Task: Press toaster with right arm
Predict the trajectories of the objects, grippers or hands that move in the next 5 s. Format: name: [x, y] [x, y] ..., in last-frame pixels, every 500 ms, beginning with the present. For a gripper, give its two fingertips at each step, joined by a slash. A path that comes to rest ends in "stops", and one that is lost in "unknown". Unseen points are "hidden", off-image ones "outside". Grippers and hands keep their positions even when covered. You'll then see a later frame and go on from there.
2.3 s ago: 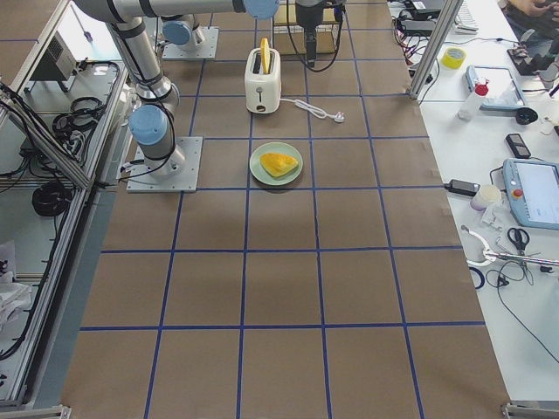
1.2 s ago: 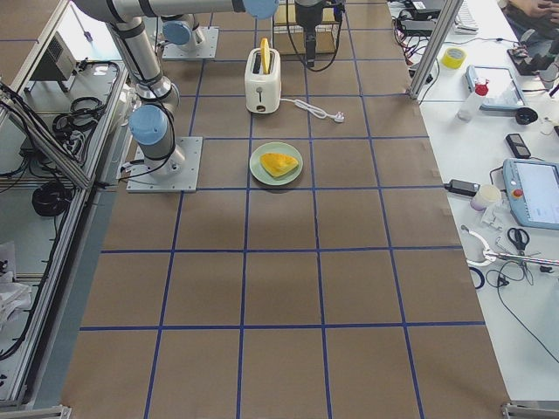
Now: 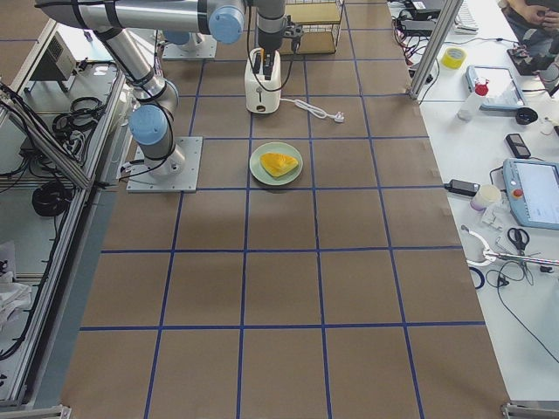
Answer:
black robot gripper: [266, 79]/[269, 79] [260, 79]/[262, 79] [257, 81]/[259, 81] [257, 84]/[260, 84] [258, 88]/[261, 88] [259, 92]/[262, 92] [256, 95]/[258, 95] [255, 100]/[258, 100] [257, 104]/[259, 104] [258, 107]/[260, 107] [258, 109]/[260, 109]

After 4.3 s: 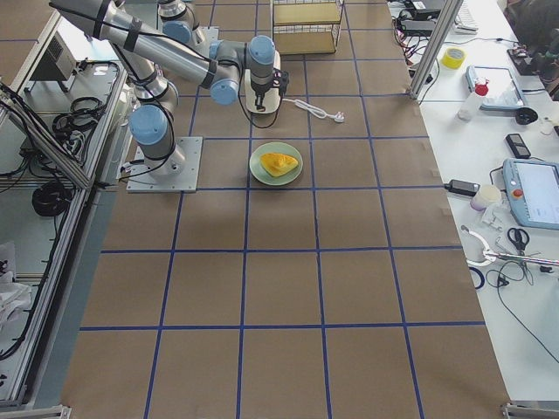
black robot gripper: [258, 107]/[260, 107] [258, 109]/[260, 109] [258, 113]/[260, 113] [259, 121]/[262, 121] [266, 118]/[269, 118] [276, 98]/[279, 98] [288, 81]/[291, 81] [300, 70]/[303, 70] [311, 70]/[313, 70] stops

